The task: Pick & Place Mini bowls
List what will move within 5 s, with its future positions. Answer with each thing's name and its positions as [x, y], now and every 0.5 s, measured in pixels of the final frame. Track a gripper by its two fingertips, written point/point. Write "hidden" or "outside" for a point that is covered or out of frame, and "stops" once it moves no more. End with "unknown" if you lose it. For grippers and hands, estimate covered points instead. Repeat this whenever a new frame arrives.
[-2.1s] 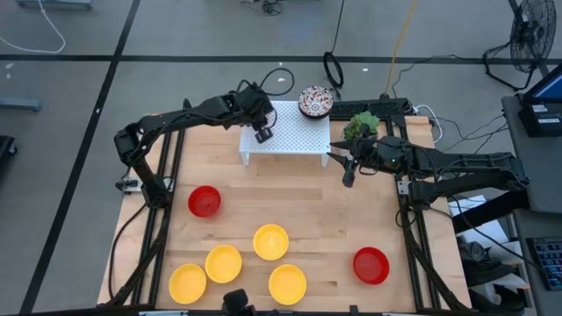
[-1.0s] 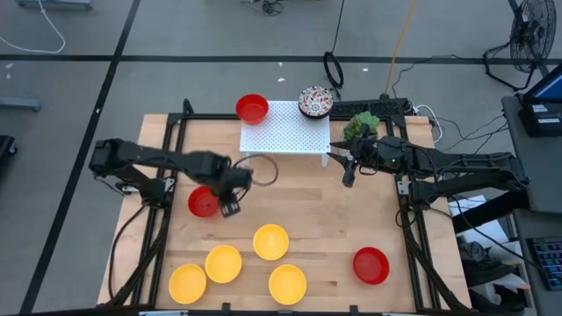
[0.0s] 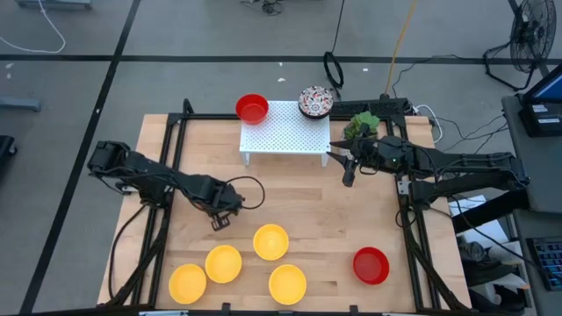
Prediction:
red mini bowl: hidden [233, 183] [242, 142] [252, 101] [253, 102] stops
robot's left gripper: [215, 207]/[215, 207] [233, 197]/[233, 198] [246, 128]/[247, 129] [255, 113]/[255, 115] [261, 116]/[261, 118] [260, 114]/[261, 117] [255, 106]/[259, 116] [264, 131]/[267, 140] [267, 141]/[270, 150] stops
robot's right gripper: [327, 150]/[330, 143] [327, 151]/[330, 143] [327, 151]/[330, 144] [327, 152]/[330, 145] [328, 152]/[330, 145] [328, 152]/[330, 145] [327, 155]/[329, 147] [328, 189]/[329, 182] [342, 246]/[343, 239] [358, 255]/[357, 247] [365, 252]/[365, 244]

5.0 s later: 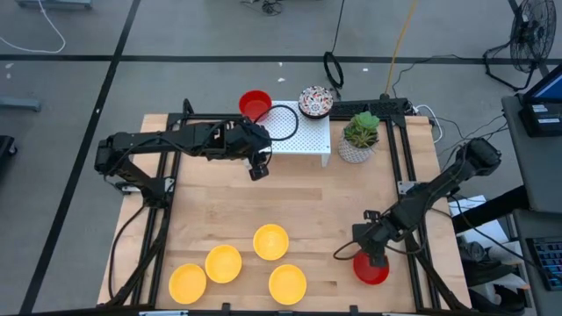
red mini bowl: [371, 265] [369, 264] [343, 240] [309, 188] [308, 178] [313, 182] [313, 187] [313, 192] [312, 193] [312, 193] [306, 188]
robot's left gripper: [267, 143]/[270, 151] [267, 143]/[270, 151] [266, 144]/[269, 152] [266, 150]/[269, 158] [275, 165]/[274, 174] [290, 191]/[285, 198] [300, 193]/[295, 199] [301, 190]/[295, 196] [297, 197]/[297, 198] [296, 199]/[296, 199] [291, 200]/[291, 200]
robot's right gripper: [365, 252]/[365, 244] [368, 248]/[368, 246] [341, 232]/[341, 232] [315, 172]/[315, 172] [314, 163]/[314, 162] [318, 169]/[318, 169] [316, 167]/[316, 167] [314, 177]/[314, 177] [310, 179]/[310, 179] [309, 184]/[310, 180] [317, 188]/[317, 177]

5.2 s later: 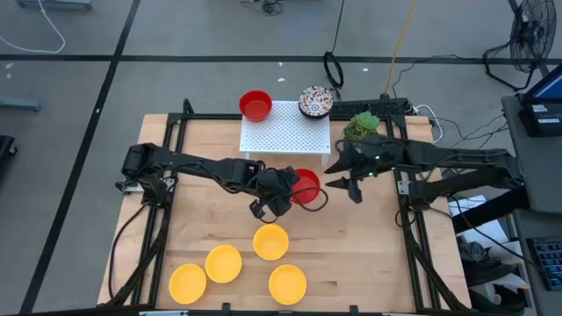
red mini bowl: [304, 186] [276, 130] [254, 87] [253, 93] [254, 99] [254, 104] stops
yellow mini bowl: [223, 263] [223, 263] [223, 263] [223, 263] [223, 263] [223, 263] [223, 263] [223, 263] [227, 268] [233, 274] [234, 276]
robot's left gripper: [289, 197]/[289, 197] [277, 149]/[277, 149] [255, 104]/[255, 104] [254, 108]/[254, 109] [253, 109]/[253, 110] [259, 104]/[262, 113] [246, 175]/[247, 183] [220, 224]/[222, 230] [213, 241]/[215, 248] [215, 247]/[217, 255] [217, 248]/[219, 257]

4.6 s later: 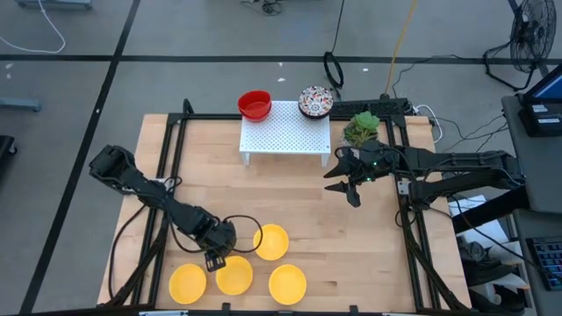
yellow mini bowl: [234, 276] [234, 276] [234, 276] [234, 276] [233, 275] [231, 269] [230, 247] [256, 194] [282, 141] stops
robot's left gripper: [215, 247]/[218, 255] [219, 246]/[222, 254] [237, 250]/[238, 259] [228, 257]/[228, 266] [227, 255]/[228, 263] [227, 258]/[227, 258] [231, 228]/[231, 228] [264, 155]/[264, 155] [274, 124]/[274, 125] [274, 119]/[275, 121] [274, 128]/[276, 129]
robot's right gripper: [324, 187]/[324, 177] [324, 187]/[324, 177] [324, 187]/[324, 177] [324, 187]/[324, 177] [325, 187]/[324, 177] [325, 187]/[324, 177] [322, 189]/[321, 179] [321, 191]/[320, 181] [323, 195]/[321, 185] [324, 200]/[322, 189] [324, 200]/[321, 190]

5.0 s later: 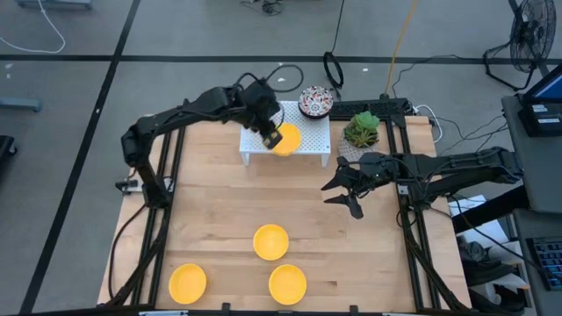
robot's left gripper: [274, 128]/[276, 129] [238, 162]/[239, 164] [231, 186]/[232, 189] [230, 192]/[231, 194] [232, 200]/[233, 202] [263, 222]/[264, 226] [264, 223]/[265, 236] [263, 226]/[263, 237] [265, 222]/[264, 231] [273, 218]/[272, 227] [273, 220]/[272, 229]
robot's right gripper: [324, 200]/[321, 190] [295, 191]/[295, 180] [281, 167]/[284, 158] [284, 154]/[288, 145] [289, 195]/[290, 184] [307, 211]/[308, 200] [315, 219]/[315, 208] [315, 218]/[315, 207] [313, 213]/[314, 202] stops

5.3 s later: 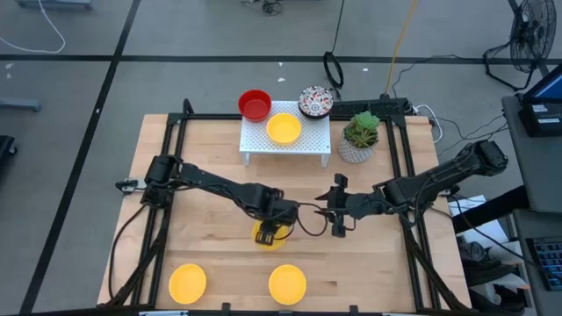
yellow mini bowl: [270, 233] [271, 229] [271, 230] [269, 225] [273, 178] [281, 123] [283, 125] stops
robot's left gripper: [277, 218]/[275, 227] [281, 208]/[279, 217] [271, 209]/[270, 217] [269, 215]/[269, 216] [271, 157]/[272, 158] [273, 109]/[274, 109] [275, 111]/[276, 112] [275, 106]/[277, 109] [253, 183]/[256, 190] [201, 231]/[205, 238] [182, 258]/[187, 270]
robot's right gripper: [314, 211]/[315, 200] [314, 211]/[315, 200] [314, 211]/[315, 200] [314, 211]/[315, 200] [319, 209]/[320, 199] stops

